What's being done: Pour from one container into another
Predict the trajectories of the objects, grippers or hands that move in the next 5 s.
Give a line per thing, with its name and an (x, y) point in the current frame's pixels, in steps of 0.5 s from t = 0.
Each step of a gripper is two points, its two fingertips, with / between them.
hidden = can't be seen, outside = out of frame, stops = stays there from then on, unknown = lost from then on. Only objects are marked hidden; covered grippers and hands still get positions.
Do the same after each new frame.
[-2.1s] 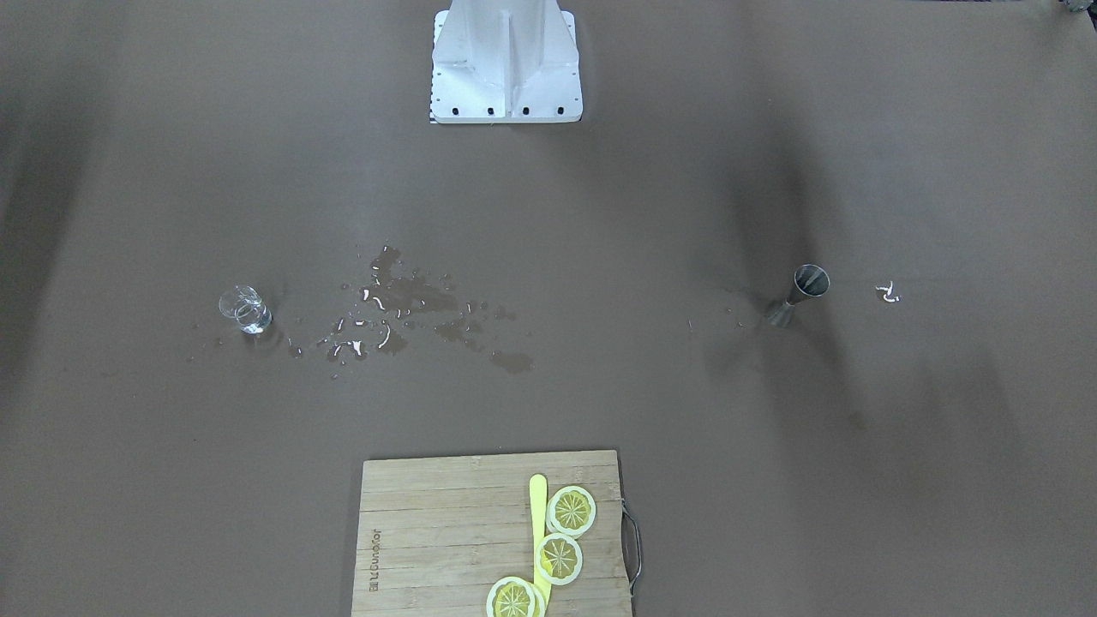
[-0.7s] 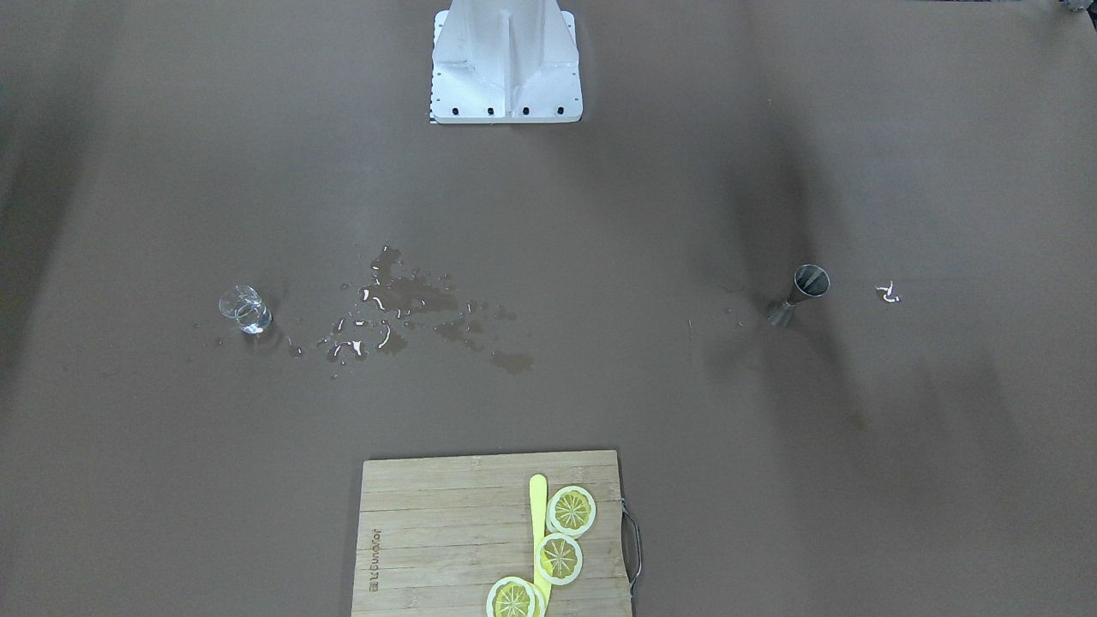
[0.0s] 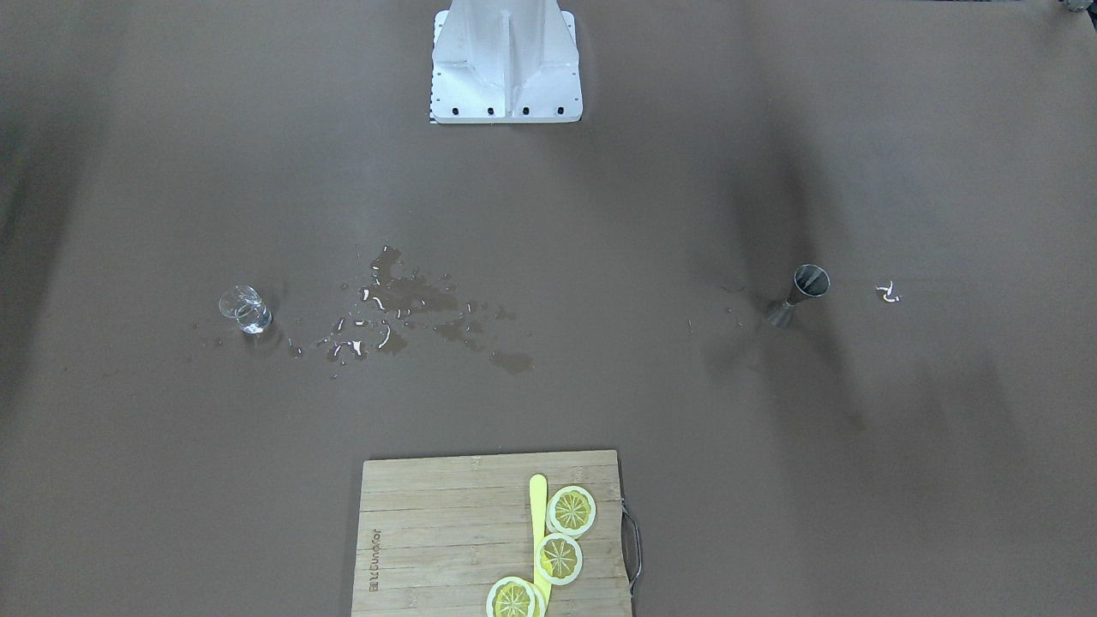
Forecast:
robot's left gripper: outside outside outside outside outside outside/(1064, 214) (1026, 191)/(985, 203) (950, 209)/(894, 213) (890, 197)/(827, 194) (856, 182)/(795, 174) (835, 206)/(776, 199)
robot's right gripper: outside outside outside outside outside outside outside (15, 225)/outside (53, 228)/(9, 291) (112, 235)/(73, 294) (144, 246)/(108, 302)

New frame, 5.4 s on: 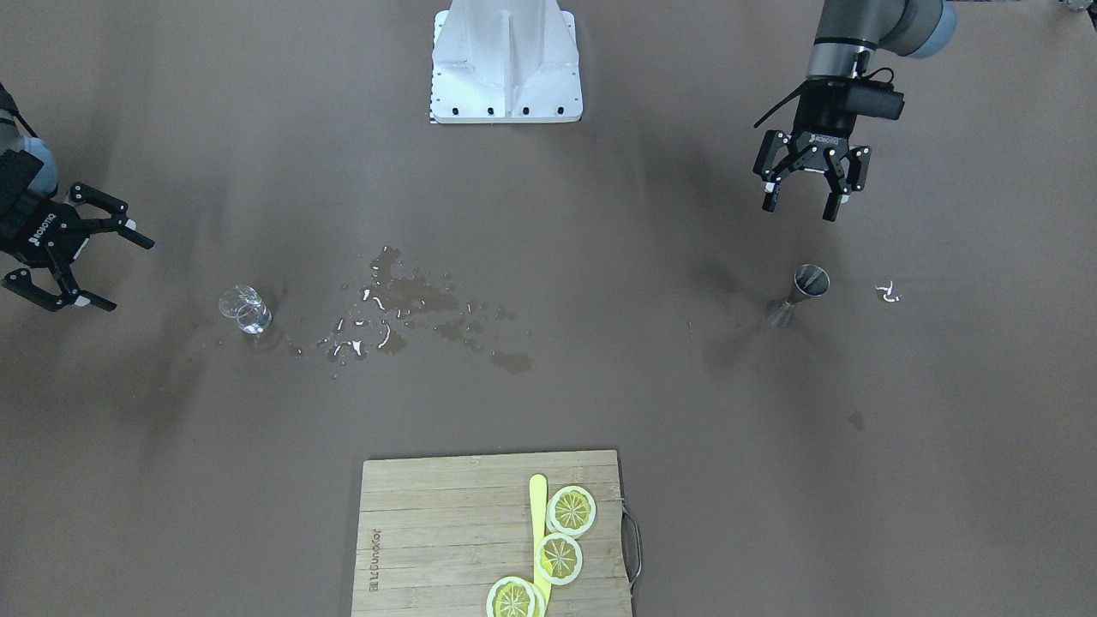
robot's left gripper: (809, 246)/(755, 237) (818, 270)/(764, 264) (821, 292)/(766, 289) (826, 310)/(771, 311) (834, 314)/(780, 317) (838, 316)/(786, 320) (839, 317)/(787, 321) (834, 318)/(782, 322) (829, 317)/(776, 322) (818, 313)/(766, 317) (807, 319)/(778, 322)
robot's right gripper: (158, 253)/(123, 309) (158, 258)/(125, 314) (163, 251)/(135, 306) (168, 247)/(147, 303) (181, 260)/(163, 315) (191, 266)/(176, 320) (202, 275)/(190, 329) (215, 280)/(204, 334) (229, 285)/(217, 340) (237, 288)/(225, 343) (243, 291)/(231, 346)

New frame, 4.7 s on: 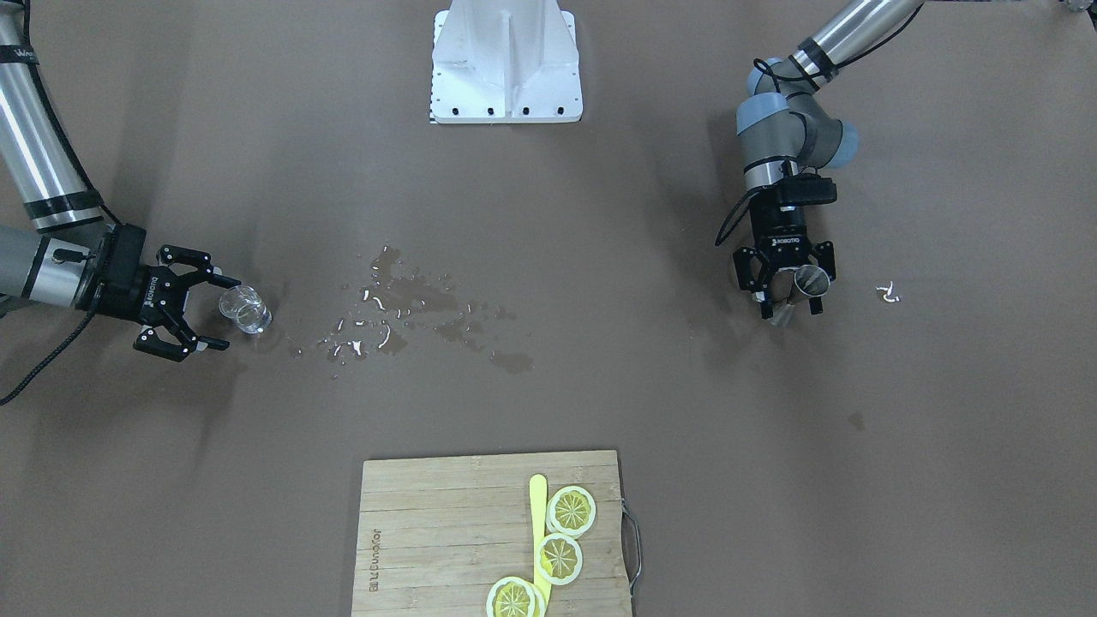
small clear glass measuring cup: (245, 310) (245, 310) (245, 310) (245, 310) (245, 310) (244, 310) (243, 310) (231, 316) (215, 325) (204, 332) (205, 330)
steel double-cone jigger: (799, 295) (796, 292) (766, 281) (732, 269) (679, 259) (615, 250) (551, 241) (520, 265) (491, 262) (460, 240) (429, 233)
robot's left gripper: (817, 314)/(768, 318) (797, 319)/(782, 320) (804, 308)/(789, 308) (763, 307)/(746, 304) (644, 286)/(630, 280) (571, 274)/(558, 265) (542, 271)/(530, 262) (523, 308)/(510, 300) (481, 291)/(469, 282) (457, 270)/(446, 261) (417, 262)/(407, 252)
robot's right gripper: (239, 289)/(228, 344) (246, 292)/(235, 346) (252, 292)/(241, 345) (256, 293)/(245, 344) (259, 292)/(249, 342) (262, 299)/(255, 336) (262, 302)/(256, 332) (250, 309)/(243, 339) (226, 324)/(216, 354) (230, 328)/(218, 361) (222, 329)/(210, 361)

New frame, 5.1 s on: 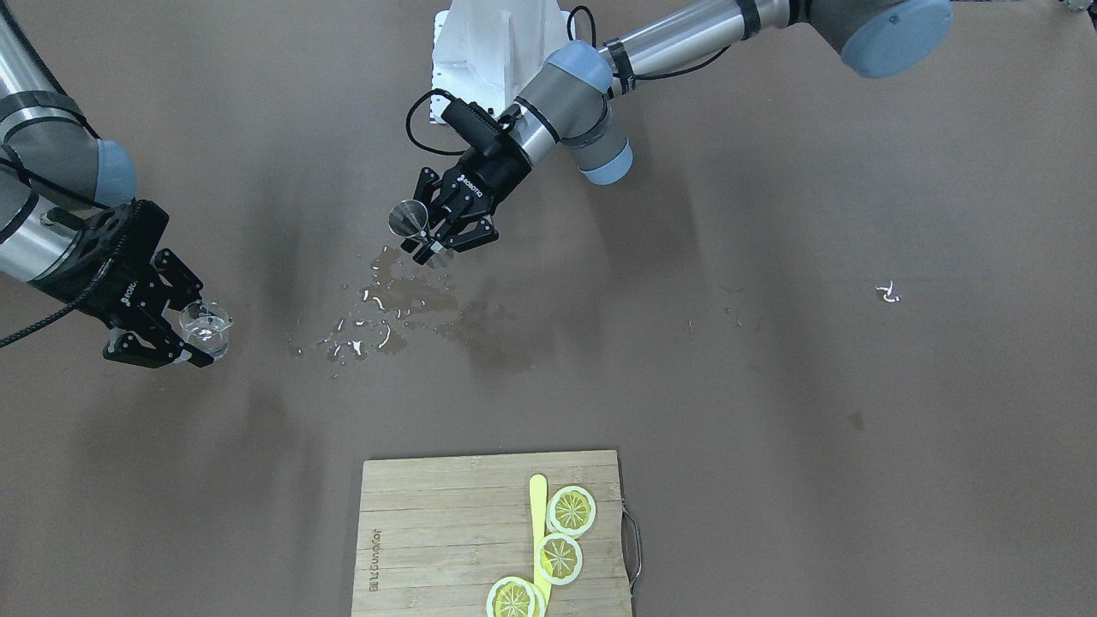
small clear glass measuring cup: (206, 329) (212, 320) (218, 311) (236, 295) (265, 271) (294, 248) (315, 234) (327, 231) (339, 233) (353, 239) (359, 236)
steel double-cone jigger: (422, 231) (423, 236) (424, 240) (427, 245) (429, 250) stops
robot's left gripper: (413, 264)/(404, 255) (412, 266)/(403, 257) (416, 271)/(407, 262) (423, 278)/(413, 269) (429, 287)/(418, 278) stops
robot's right gripper: (219, 329)/(208, 361) (220, 318)/(212, 350) (227, 311)/(220, 343) (266, 286)/(261, 319) (286, 255)/(282, 288) (302, 242)/(298, 276) (318, 235)/(313, 271) (331, 232)/(327, 267) (341, 239)/(339, 272) (348, 243)/(347, 276) (349, 241)/(347, 274)

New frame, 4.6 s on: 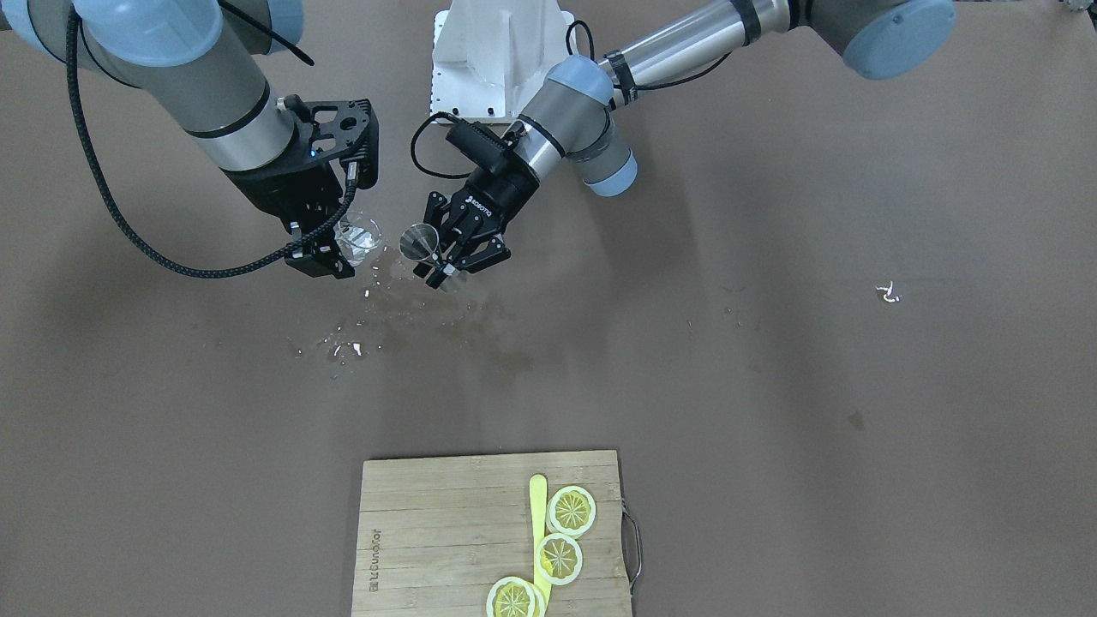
small clear glass measuring cup: (355, 240) (360, 236) (364, 232) (365, 229) (366, 225) (367, 222) (369, 217) (375, 218) (383, 222) (389, 227) (390, 228)
robot's right gripper: (349, 243)/(347, 276) (351, 240)/(349, 273) (358, 232)/(356, 266) (360, 225)/(357, 260) (359, 221)/(355, 256) (359, 219)/(355, 253) (358, 214)/(354, 249) (360, 213)/(355, 248) (363, 216)/(358, 251) (372, 225)/(367, 261) (372, 224)/(367, 259)

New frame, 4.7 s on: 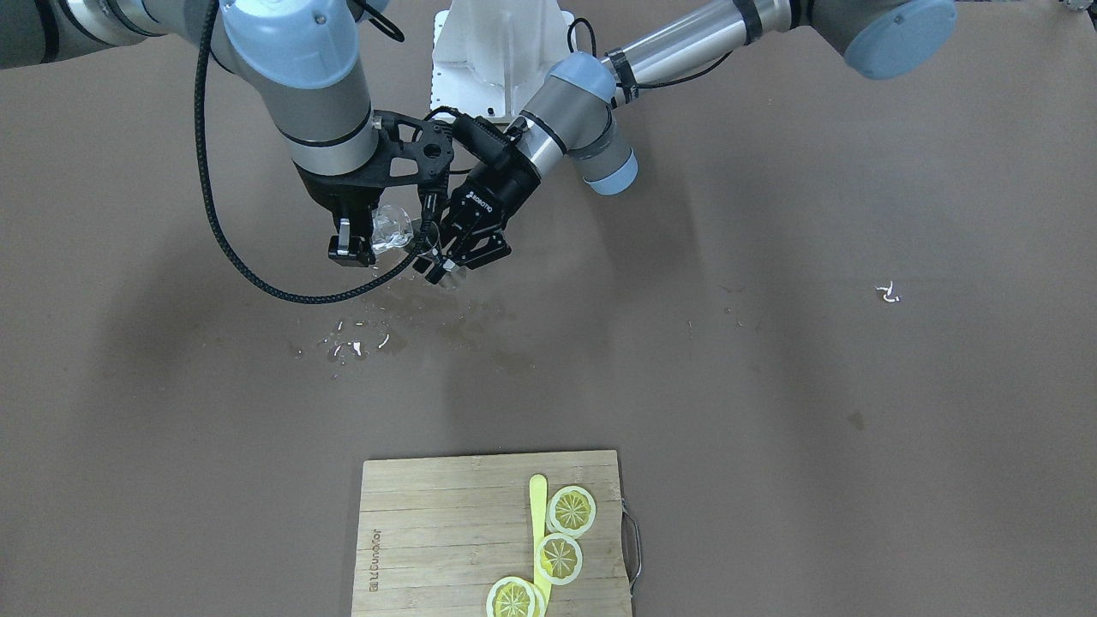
small clear glass measuring cup: (391, 230) (389, 227) (388, 225) (389, 225) (389, 225) (389, 225) (388, 222) (387, 217) (386, 211) (342, 213) (298, 215)
steel double-cone jigger: (434, 250) (434, 250) (434, 250) (434, 249) (434, 249) (434, 249) (434, 249) (434, 249) (434, 249) (456, 252) (479, 256)
robot's left gripper: (427, 283)/(417, 274) (427, 282)/(417, 273) (426, 280)/(416, 271) (426, 279)/(416, 269) (426, 279)/(416, 270) (426, 278)/(416, 269) (426, 278)/(416, 269) (426, 278)/(416, 269) (426, 278)/(416, 269) (437, 277)/(426, 268) (463, 287)/(452, 278)
robot's right gripper: (372, 226)/(367, 262) (372, 222)/(366, 257) (368, 218)/(362, 254) (367, 218)/(361, 253) (369, 218)/(363, 253) (369, 218)/(363, 253) (370, 217)/(364, 252) (370, 215)/(365, 250) (360, 206)/(354, 241) (312, 201)/(305, 235) (289, 213)/(281, 248)

